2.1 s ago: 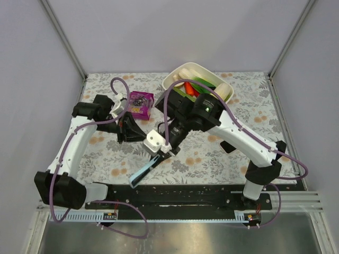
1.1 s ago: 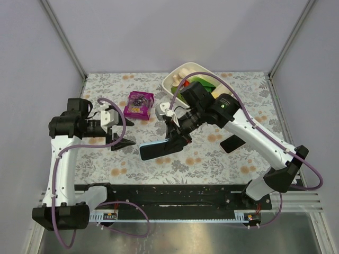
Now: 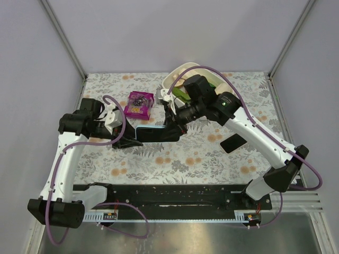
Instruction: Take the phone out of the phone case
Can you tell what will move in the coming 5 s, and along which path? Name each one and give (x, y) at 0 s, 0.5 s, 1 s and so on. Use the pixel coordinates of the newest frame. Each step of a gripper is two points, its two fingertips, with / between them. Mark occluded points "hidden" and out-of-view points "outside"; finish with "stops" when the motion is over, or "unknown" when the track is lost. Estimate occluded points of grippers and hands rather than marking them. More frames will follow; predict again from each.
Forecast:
black smartphone: (157, 134) (159, 138) (161, 145) (161, 145) (159, 144) (160, 142) (160, 141) (161, 142) (162, 144) (162, 147) (162, 147)
light blue phone case: (157, 133) (159, 138) (161, 144) (161, 145) (159, 143) (160, 141) (160, 141) (161, 142) (162, 144) (162, 146) (162, 147)
left gripper: (144, 145)/(141, 138) (144, 151)/(142, 144) (146, 161)/(144, 153) (146, 163)/(144, 151) (146, 165)/(144, 140) (146, 162)/(143, 143) (147, 158)/(144, 146) (147, 156)/(145, 149) (147, 161)/(145, 151) stops
right gripper: (163, 138)/(163, 131) (164, 141)/(163, 135) (166, 148)/(165, 140) (166, 148)/(165, 140) (163, 146)/(162, 139) (164, 144)/(163, 138) (164, 144)/(163, 138) (165, 145)/(164, 138) (167, 147)/(166, 140) stops

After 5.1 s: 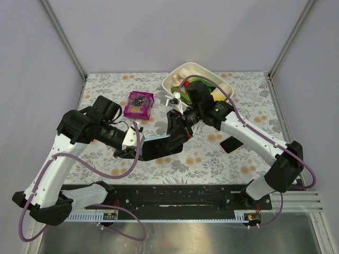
black smartphone: (162, 148) (162, 140) (162, 133) (162, 130) (160, 133) (158, 137) (157, 140) (157, 141) (158, 137) (159, 132) (159, 132)
light blue phone case: (162, 147) (162, 140) (162, 133) (162, 129) (160, 133) (158, 137) (157, 140) (157, 141) (158, 137) (159, 132) (159, 132)
left gripper: (146, 160)/(147, 152) (149, 151)/(149, 144) (147, 142)/(147, 136) (147, 138)/(147, 131) (147, 134)/(146, 124) (148, 130)/(146, 117) (147, 126)/(141, 108) (138, 117)/(125, 95) (140, 127)/(129, 109) (144, 140)/(137, 126) (144, 141)/(139, 129)
right gripper: (168, 149)/(167, 141) (168, 143)/(167, 136) (166, 138)/(166, 130) (165, 134)/(166, 127) (164, 139)/(165, 131) (163, 143)/(164, 136) (163, 147)/(163, 139) (163, 147)/(164, 139) (162, 143)/(164, 135) (162, 139)/(164, 131) (162, 138)/(164, 131)

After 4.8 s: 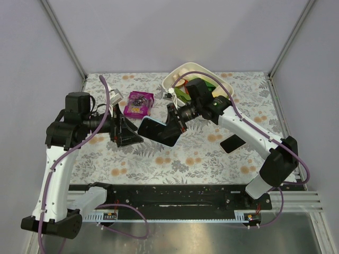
black smartphone: (159, 132) (159, 132) (160, 130) (161, 129) (165, 129) (165, 132) (163, 138) stops
light blue phone case: (159, 132) (159, 132) (160, 130) (161, 129) (165, 128) (166, 130) (165, 134) (165, 135) (164, 135) (165, 137) (169, 141)
left gripper: (144, 141)/(139, 129) (144, 141)/(140, 129) (146, 140)/(142, 128) (152, 137)/(148, 127) (156, 131)/(154, 126) (159, 134)/(158, 129) (159, 139)/(161, 134) stops
right gripper: (162, 138)/(164, 131) (162, 138)/(164, 131) (163, 137)/(165, 130) (164, 135)/(166, 129) (166, 135)/(168, 128) (167, 134)/(168, 127) (170, 130)/(167, 125) (171, 130)/(168, 126) (172, 132)/(168, 127) (171, 133)/(167, 128) (169, 133)/(166, 129)

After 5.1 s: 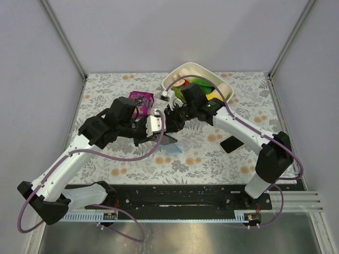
black smartphone: (160, 138) (151, 141) (143, 145) (144, 146) (145, 150) (150, 154) (155, 151) stops
light blue phone case: (169, 142) (174, 142) (178, 142) (184, 143) (186, 146) stops
left gripper: (158, 140)/(159, 135) (149, 143)/(150, 139) (141, 146)/(143, 141) (140, 147)/(143, 142) (139, 149)/(142, 145) (144, 152)/(146, 149) (147, 149)/(150, 146) (148, 147)/(151, 145) (147, 145)/(151, 143) (140, 140)/(146, 140) (132, 136)/(138, 130)
right gripper: (168, 133)/(166, 130) (170, 132)/(168, 130) (175, 131)/(173, 129) (183, 130)/(181, 128) (187, 133)/(185, 131) (187, 133)/(185, 132) (187, 133)/(185, 132) (187, 133)/(185, 132) (191, 132)/(187, 131) (206, 135)/(199, 132) (227, 141)/(222, 135)

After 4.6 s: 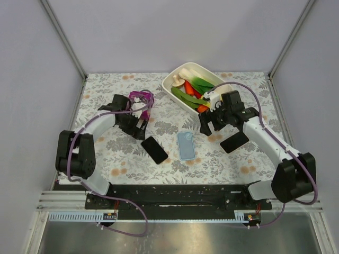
smartphone in cream case: (235, 142) (235, 142) (235, 142) (235, 142) (235, 142) (235, 142) (234, 142) (231, 140) (226, 139) stops
left gripper: (138, 139)/(145, 139) (131, 136)/(138, 129) (129, 135)/(136, 125) (129, 135)/(136, 125) (130, 135)/(136, 125) (129, 134)/(136, 124) stops
right gripper: (209, 135)/(201, 132) (230, 141)/(225, 136) (239, 148)/(231, 138) (241, 152)/(230, 139) (243, 148)/(231, 135) (243, 146)/(230, 132) (241, 149)/(226, 133) (240, 153)/(225, 138) (233, 153)/(221, 137) (231, 150)/(220, 136) (231, 148)/(220, 135)

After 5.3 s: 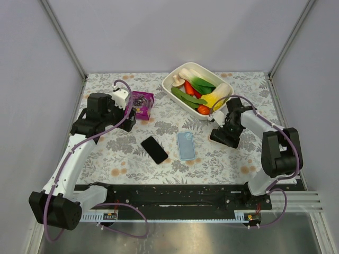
smartphone in cream case: (224, 139) (224, 139) (224, 139) (220, 140) (208, 139) (199, 138) (194, 136) (189, 134) (171, 129) (162, 129) (161, 131)
left gripper: (129, 132)/(136, 122) (129, 132)/(136, 122) (129, 130)/(136, 120) (133, 129)/(142, 120) (161, 130)/(163, 122) (179, 129)/(174, 121) (185, 130)/(184, 124) (184, 132)/(185, 127) (164, 129)/(163, 124) (153, 130)/(152, 125) (152, 133)/(151, 128)
right gripper: (231, 147)/(220, 135) (230, 150)/(219, 136) (229, 150)/(218, 136) (226, 151)/(217, 137) (215, 150)/(207, 137) (207, 148)/(200, 136) (202, 145)/(195, 134) (204, 142)/(194, 130) (204, 135)/(190, 127) (196, 133)/(184, 129) (185, 138)/(181, 133)

